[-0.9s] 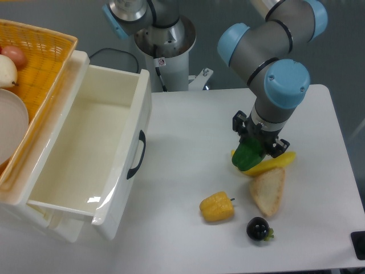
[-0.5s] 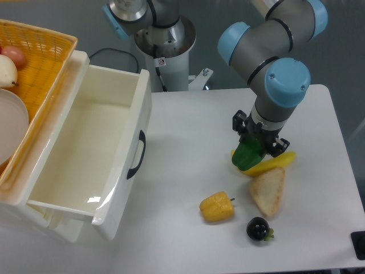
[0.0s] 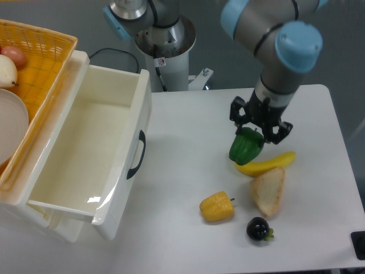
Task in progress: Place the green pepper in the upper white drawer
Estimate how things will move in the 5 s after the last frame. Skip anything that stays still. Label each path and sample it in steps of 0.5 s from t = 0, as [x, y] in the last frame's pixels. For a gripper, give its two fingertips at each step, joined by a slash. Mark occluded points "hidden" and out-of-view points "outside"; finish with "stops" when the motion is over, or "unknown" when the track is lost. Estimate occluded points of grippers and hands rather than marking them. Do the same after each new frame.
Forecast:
green bell pepper: [246, 146] [207, 131] [165, 118] [128, 114] [108, 120] [99, 126] [94, 131] [94, 135] [93, 138] [95, 141] [96, 145]
gripper: [257, 142]/[250, 138] [216, 123]/[208, 121] [168, 108]/[159, 106] [130, 107]/[120, 105] [116, 114]/[107, 112] [104, 120]/[93, 117] [109, 127]/[90, 121] [106, 131]/[86, 125] [107, 134]/[84, 127] [112, 137]/[83, 127] [112, 136]/[81, 126]

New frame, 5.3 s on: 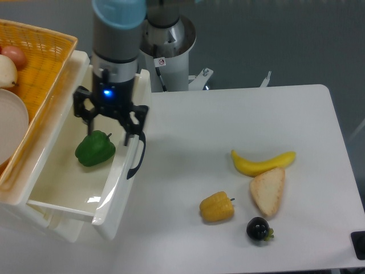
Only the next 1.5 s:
gripper: [122, 142]/[90, 133] [188, 150]/[147, 141] [248, 156]/[211, 148] [275, 161]/[245, 144]

